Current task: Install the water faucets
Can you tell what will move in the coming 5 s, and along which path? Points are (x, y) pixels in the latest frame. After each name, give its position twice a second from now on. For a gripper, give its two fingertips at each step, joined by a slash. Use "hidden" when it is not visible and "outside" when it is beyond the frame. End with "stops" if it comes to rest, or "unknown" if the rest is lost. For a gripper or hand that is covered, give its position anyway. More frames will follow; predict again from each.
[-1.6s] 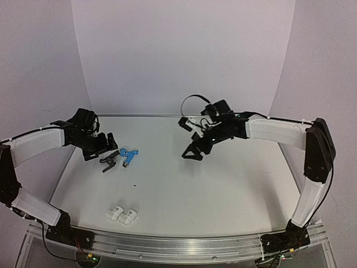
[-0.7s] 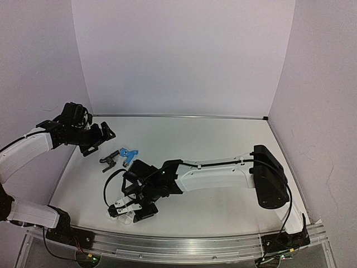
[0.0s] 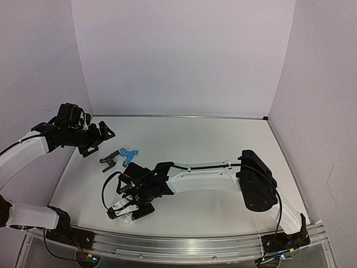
white plastic pipe elbow: (128, 216) (138, 201) (149, 186) (166, 136) (172, 116) (170, 118) (169, 120) (169, 118) (166, 142) (170, 152) (170, 152)
left gripper: (115, 135)/(99, 149) (118, 133)/(102, 147) (120, 131)/(105, 145) (137, 118)/(128, 132) (159, 110)/(154, 123) (173, 113)/(168, 123) (178, 119)/(173, 126) (174, 118)/(167, 121) (171, 145)/(163, 144) (175, 156)/(167, 155) (173, 158)/(166, 156)
right gripper: (132, 220)/(130, 212) (142, 205)/(141, 197) (152, 190)/(152, 183) (170, 144)/(172, 135) (175, 126)/(179, 116) (174, 126)/(178, 116) (177, 127)/(181, 119) (198, 127)/(198, 125) (213, 106)/(213, 104) (214, 77)/(214, 74) (217, 75)/(208, 62)

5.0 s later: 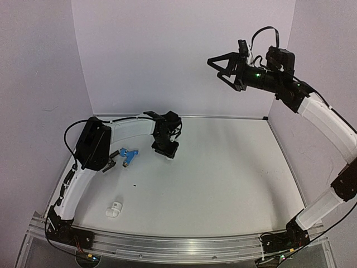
blue plastic faucet: (128, 156) (128, 156) (128, 156) (128, 156) (128, 156) (130, 157) (134, 159) stops
left gripper: (173, 158)/(166, 156) (173, 155)/(164, 153) (173, 152)/(163, 149) (143, 153)/(128, 152) (135, 150)/(118, 151) (136, 151)/(119, 151) (139, 154)/(124, 154) (142, 159)/(127, 158) (140, 165)/(129, 163) (143, 163)/(130, 160) (146, 155)/(142, 152)
right gripper: (218, 75)/(208, 61) (215, 78)/(209, 69) (212, 81)/(210, 77) (211, 99)/(210, 96) (209, 111)/(209, 108) (207, 117)/(207, 114) (206, 119)/(206, 116) (206, 120)/(206, 117) (205, 120)/(205, 118) stops

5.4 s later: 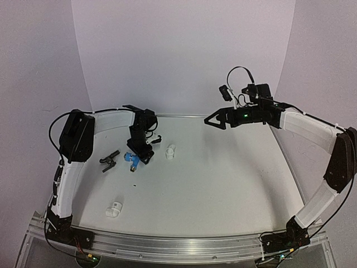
blue plastic faucet: (133, 160) (133, 160) (133, 159) (137, 154) (153, 133) (164, 125) (170, 126) (171, 126) (170, 124) (169, 120) (165, 121)
left gripper: (147, 164)/(141, 160) (143, 160)/(139, 157) (141, 156)/(137, 154) (143, 147)/(139, 147) (151, 126)/(148, 127) (160, 119)/(157, 121) (165, 119)/(161, 122) (166, 119)/(163, 122) (165, 116)/(162, 119) (161, 112)/(159, 114) (164, 114)/(162, 117)
right gripper: (204, 122)/(204, 120) (204, 123)/(204, 121) (204, 120)/(204, 118) (203, 121)/(203, 119) (195, 123)/(195, 120) (184, 125)/(183, 122) (176, 131)/(175, 128) (178, 130)/(176, 126) (178, 127)/(177, 124) (178, 123)/(177, 120) (175, 124)/(174, 120)

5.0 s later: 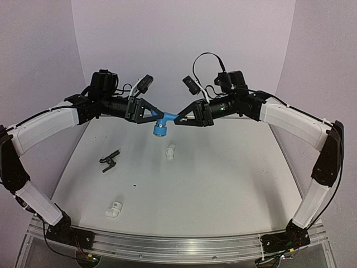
blue plastic faucet: (165, 121) (164, 121) (163, 122) (162, 123) (162, 125) (154, 125) (134, 119) (131, 115) (129, 113) stops
left gripper: (164, 114)/(162, 117) (166, 116)/(164, 118) (167, 119)/(166, 121) (168, 120)/(166, 122) (168, 121)/(166, 123) (159, 121)/(157, 124) (139, 113)/(137, 115) (136, 110)/(134, 112) (134, 107)/(132, 110) stops
right gripper: (175, 124)/(174, 120) (174, 124)/(172, 120) (172, 125)/(171, 121) (172, 126)/(171, 122) (173, 124)/(172, 120) (175, 122)/(174, 119) (166, 143)/(164, 140) (165, 154)/(163, 150) (166, 157)/(162, 154) (167, 155)/(163, 152) (169, 155)/(165, 152)

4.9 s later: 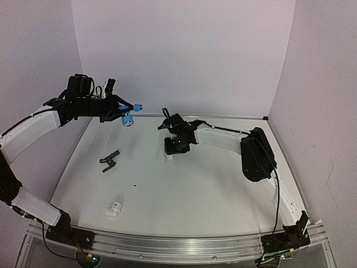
white plastic pipe elbow: (170, 152) (175, 157) (185, 172) (196, 186) (197, 189) (198, 189) (199, 189) (199, 189) (198, 188) (195, 168) (200, 124)
blue plastic faucet: (129, 112) (129, 114) (131, 118) (133, 122) (133, 123) (133, 124) (132, 122) (131, 124) (131, 125) (133, 125) (135, 122)
left gripper: (133, 107)/(131, 109) (134, 108)/(132, 110) (136, 112)/(134, 114) (138, 116)/(136, 118) (138, 117)/(136, 119) (138, 118)/(136, 120) (137, 117)/(135, 119) (137, 118)/(134, 121) (137, 119)/(134, 122) (139, 119)/(137, 122) (141, 115)/(138, 118)
right gripper: (168, 155)/(165, 152) (174, 160)/(171, 157) (185, 175)/(183, 170) (196, 190)/(196, 184) (198, 193)/(198, 186) (194, 194)/(194, 188) (195, 197)/(194, 190) (198, 199)/(196, 190) (199, 197)/(196, 189) (193, 177)/(192, 170) (196, 133)/(197, 123)

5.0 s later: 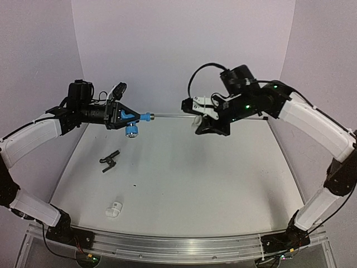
white plastic pipe elbow: (200, 125) (204, 119) (206, 120) (204, 128) (199, 133) (201, 135) (202, 132) (202, 130) (202, 129) (199, 139) (200, 134)
blue plastic faucet: (135, 122) (139, 120) (145, 121) (152, 126) (156, 131) (158, 131) (161, 126) (162, 124) (161, 127) (159, 131) (159, 130)
left gripper: (141, 116)/(138, 118) (144, 114)/(142, 116) (149, 115)/(147, 118) (156, 120)/(154, 123) (161, 126)/(159, 129) (164, 126)/(162, 128) (168, 119)/(165, 121) (169, 117)/(167, 120) (168, 120)/(166, 123) (166, 126)/(163, 128) (166, 125)/(163, 127)
right gripper: (196, 133)/(197, 124) (196, 129)/(199, 112) (196, 130)/(199, 109) (194, 137)/(197, 116) (189, 140)/(192, 121) (191, 143)/(193, 124) (192, 139)/(196, 121) (192, 137)/(196, 119) (191, 136)/(195, 119) (190, 146)/(192, 129) (190, 141)/(193, 124)

